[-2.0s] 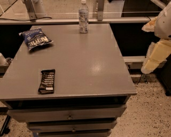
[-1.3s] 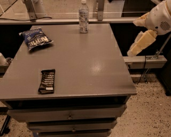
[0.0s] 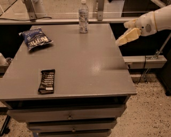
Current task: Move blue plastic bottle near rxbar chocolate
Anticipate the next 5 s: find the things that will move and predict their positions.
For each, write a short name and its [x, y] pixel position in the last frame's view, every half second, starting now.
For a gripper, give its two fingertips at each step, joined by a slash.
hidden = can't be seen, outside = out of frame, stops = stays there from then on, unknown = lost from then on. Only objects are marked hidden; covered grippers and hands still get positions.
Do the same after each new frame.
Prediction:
clear plastic water bottle: [84, 17] [84, 17] [84, 17] [84, 17] [84, 17] [84, 17] [84, 17] [83, 17] [84, 17] [84, 15] [87, 7]
robot gripper: [117, 44]/[125, 25] [110, 39]/[120, 21] [102, 34]/[112, 15] [95, 28]/[107, 9] [88, 24]/[102, 6] [81, 23]/[95, 7] [77, 23]/[90, 10] [77, 20]/[85, 11] [80, 19]/[84, 13] [79, 17]/[84, 11] [84, 8]/[88, 5]

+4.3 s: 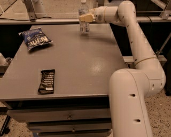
clear plastic water bottle: [84, 17] [86, 11] [91, 1] [89, 4] [88, 6] [85, 12] [77, 22] [67, 33] [60, 42] [58, 48] [60, 51]
robot gripper: [79, 18]/[84, 12] [81, 12]/[86, 7] [88, 0]/[92, 0] [85, 1]/[90, 0] [81, 2]/[87, 0] [78, 10]/[84, 4] [69, 24]/[76, 16] [59, 36]/[66, 27] [53, 45]/[59, 35] [51, 52]/[58, 41] [54, 55]/[60, 43]

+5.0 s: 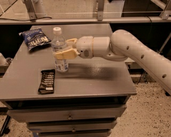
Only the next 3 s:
robot gripper: [54, 55]/[60, 43] [54, 57]/[60, 45] [54, 57]/[60, 45] [56, 58]/[64, 41] [59, 59]/[67, 37] [64, 51]/[75, 27] [74, 25]/[89, 3]

